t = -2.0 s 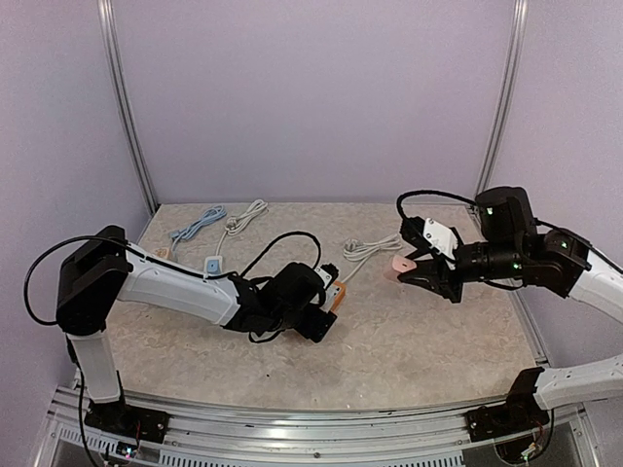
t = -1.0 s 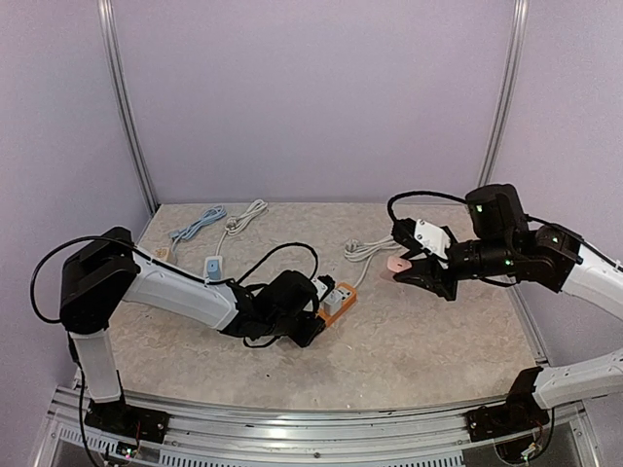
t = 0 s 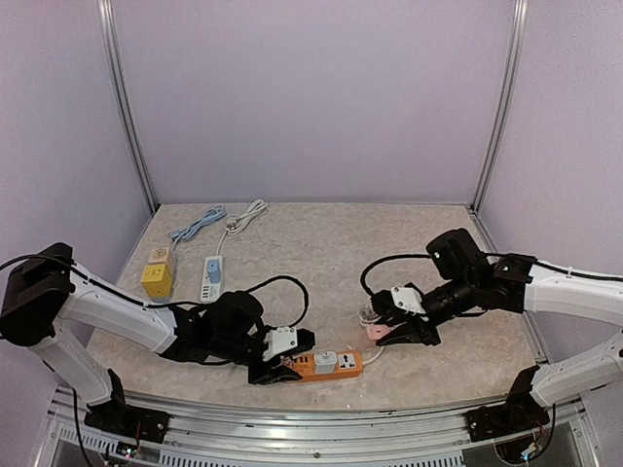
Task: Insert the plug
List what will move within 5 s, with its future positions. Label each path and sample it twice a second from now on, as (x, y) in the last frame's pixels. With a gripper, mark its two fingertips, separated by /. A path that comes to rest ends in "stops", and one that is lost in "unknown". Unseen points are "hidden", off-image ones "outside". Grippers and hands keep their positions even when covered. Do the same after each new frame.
pink plug adapter: (377, 331) (355, 347) (351, 352) (352, 356) (349, 356) (346, 358) (342, 356) (335, 346) (325, 322) (319, 309) (314, 299)
orange power strip: (323, 368) (322, 368) (324, 368) (323, 367) (323, 367) (322, 367) (319, 365) (313, 354) (304, 326) (300, 313) (296, 303)
white charger with thin wire: (324, 363) (323, 363) (325, 363) (323, 362) (323, 362) (322, 362) (319, 360) (313, 348) (302, 320) (297, 307) (293, 296)
coiled white cord of orange strip: (381, 312) (391, 307) (393, 309) (392, 312) (392, 313) (389, 314) (386, 315) (386, 314) (391, 312) (393, 307) (395, 302)
robot's left gripper: (299, 356)/(300, 376) (299, 357)/(299, 377) (301, 355)/(301, 377) (298, 354)/(299, 376) (298, 350)/(300, 373) (297, 345)/(299, 369) (296, 335)/(300, 364) (281, 306)/(292, 338) (248, 279)/(267, 312) (244, 284)/(263, 316) (243, 283)/(263, 316)
robot's right gripper: (377, 343)/(375, 331) (359, 354)/(357, 344) (355, 359)/(353, 348) (357, 364)/(356, 354) (354, 364)/(352, 354) (352, 365)/(350, 355) (349, 365)/(347, 355) (340, 355)/(340, 345) (328, 329)/(329, 320) (315, 300)/(317, 292) (337, 290)/(354, 255)

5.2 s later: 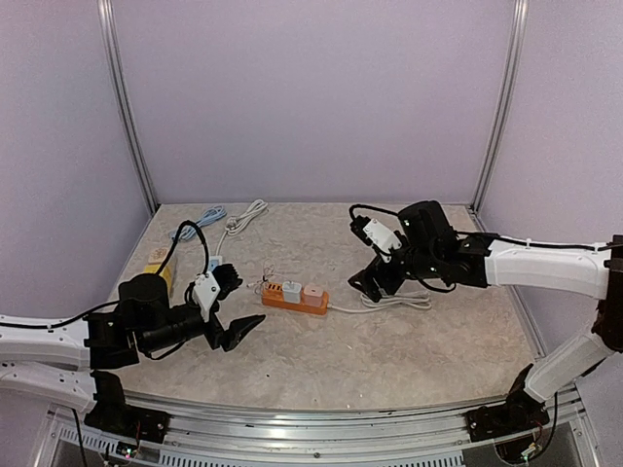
pink plug adapter: (312, 295) (312, 295) (312, 295) (311, 290) (308, 284) (306, 278) (306, 273) (307, 268) stops
white charger with thin wire: (292, 292) (292, 292) (292, 292) (293, 291) (294, 290) (296, 289) (298, 286) stops
coiled white cord of orange strip: (395, 301) (381, 297) (376, 296) (359, 278) (344, 258) (328, 238) (313, 233) (300, 231) stops
robot's left gripper: (242, 281)/(263, 315) (238, 269)/(266, 305) (233, 262)/(263, 295) (231, 262)/(261, 293) (226, 266)/(258, 294) (227, 264)/(259, 291) (217, 265)/(248, 291) (230, 281)/(261, 308) (267, 297)/(298, 324) (278, 295)/(310, 315) (282, 298)/(310, 313)
robot's right gripper: (351, 282)/(377, 253) (380, 309)/(414, 301) (374, 313)/(407, 312) (350, 269)/(376, 272) (319, 239)/(340, 242) (333, 255)/(356, 257) (301, 230)/(319, 231) (302, 227)/(323, 227) (345, 227)/(373, 223) (384, 216)/(414, 211) (390, 226)/(421, 222)

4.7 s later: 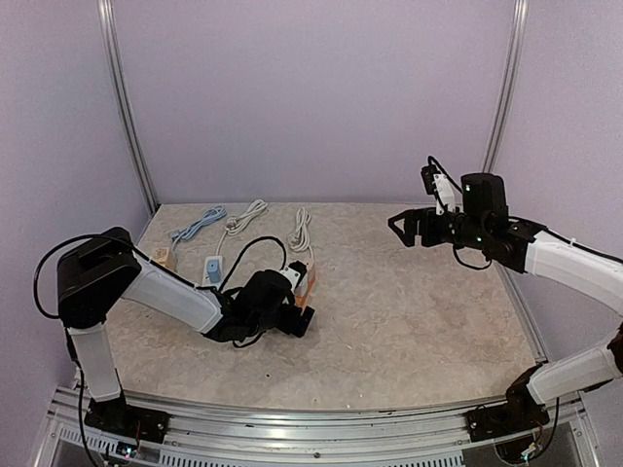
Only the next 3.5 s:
pink plug adapter: (308, 268) (308, 267) (308, 266) (307, 263) (296, 256) (290, 253) stops
orange power strip: (301, 290) (301, 289) (301, 289) (299, 285) (289, 279) (284, 276) stops
white charger with thin wire: (301, 283) (301, 283) (302, 282) (301, 277) hidden hidden (282, 263) (282, 263)
coiled white cord of orange strip: (300, 231) (300, 231) (300, 230) (299, 229) (296, 222) (294, 219) stops
robot's left gripper: (279, 294)/(312, 312) (283, 298)/(305, 309) (283, 296)/(302, 303) (283, 293)/(301, 298) (273, 286)/(291, 288) (262, 282)/(293, 282) (255, 286)/(295, 291) (220, 245)/(259, 244)
robot's right gripper: (390, 222)/(421, 217) (390, 227)/(421, 223) (389, 228)/(420, 225) (388, 229)/(419, 226) (388, 228)/(419, 225) (389, 229)/(420, 225) (399, 235)/(430, 228) (424, 244)/(455, 235)

